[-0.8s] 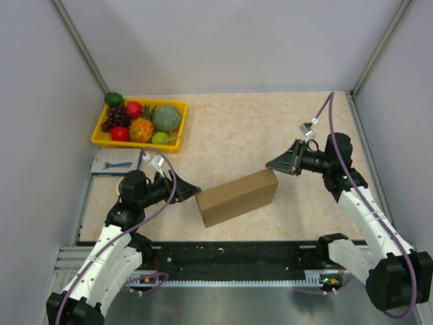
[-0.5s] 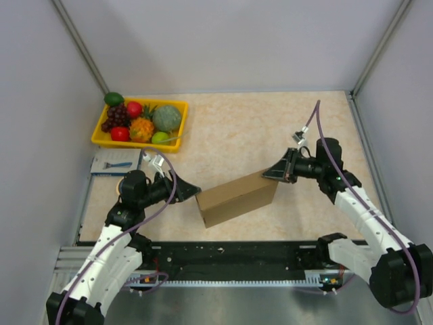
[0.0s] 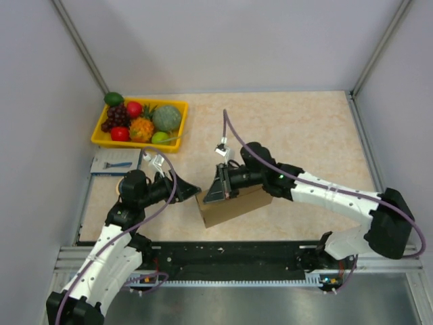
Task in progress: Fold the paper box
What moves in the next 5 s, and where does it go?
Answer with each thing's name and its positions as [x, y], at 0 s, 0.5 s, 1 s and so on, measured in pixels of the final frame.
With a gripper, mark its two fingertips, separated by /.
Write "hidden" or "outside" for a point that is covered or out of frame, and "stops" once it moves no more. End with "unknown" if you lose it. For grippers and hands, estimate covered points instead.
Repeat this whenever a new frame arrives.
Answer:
brown cardboard box: [237, 198] [237, 198] [238, 195] [244, 193] [258, 189] [265, 188] [263, 192] [259, 194] [253, 191] [245, 154] [245, 125]
robot's left gripper: [193, 190]/[200, 189] [193, 190]/[200, 189] [191, 192]/[200, 191] [216, 184]/[223, 185] [241, 194]/[248, 196] [281, 180]/[288, 181] [284, 150]/[292, 152] [224, 202]/[235, 201] [227, 194]/[237, 190] [223, 150]/[229, 147] [223, 122]/[229, 119]
robot's right gripper: [203, 200]/[203, 200] [195, 205]/[195, 205] [217, 192]/[224, 191] [242, 192]/[251, 198] [258, 188]/[261, 193] [282, 160]/[288, 168] [294, 181]/[304, 191] [272, 185]/[283, 189] [269, 186]/[275, 189] [261, 155]/[266, 158] [259, 121]/[264, 125]

